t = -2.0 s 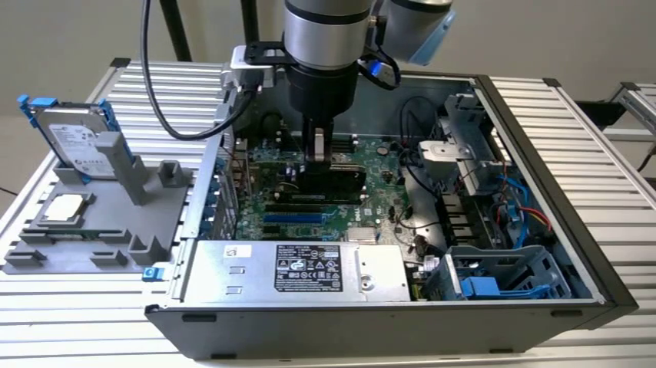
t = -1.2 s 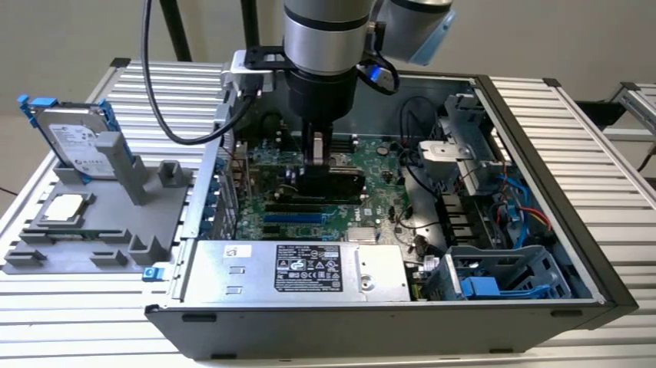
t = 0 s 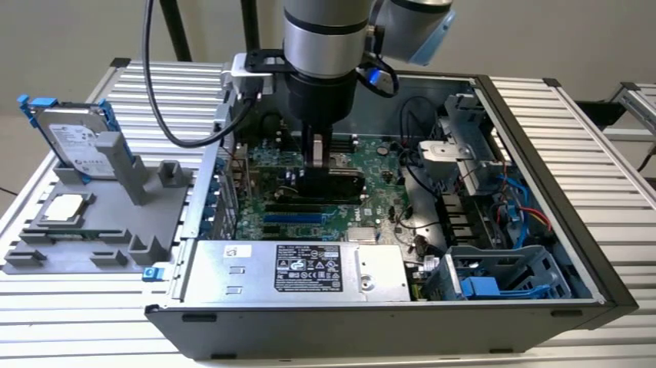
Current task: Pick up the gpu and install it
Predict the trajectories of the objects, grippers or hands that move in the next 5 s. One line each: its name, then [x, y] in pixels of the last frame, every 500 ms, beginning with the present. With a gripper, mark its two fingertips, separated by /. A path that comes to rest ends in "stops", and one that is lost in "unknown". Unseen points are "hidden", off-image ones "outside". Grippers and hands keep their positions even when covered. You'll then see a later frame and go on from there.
gripper: [313, 179]/[313, 179] [313, 181]/[313, 181] [313, 182]/[313, 182] [313, 183]/[313, 183] [312, 184]/[312, 184] [312, 186]/[312, 186] [312, 189]/[312, 189] stops

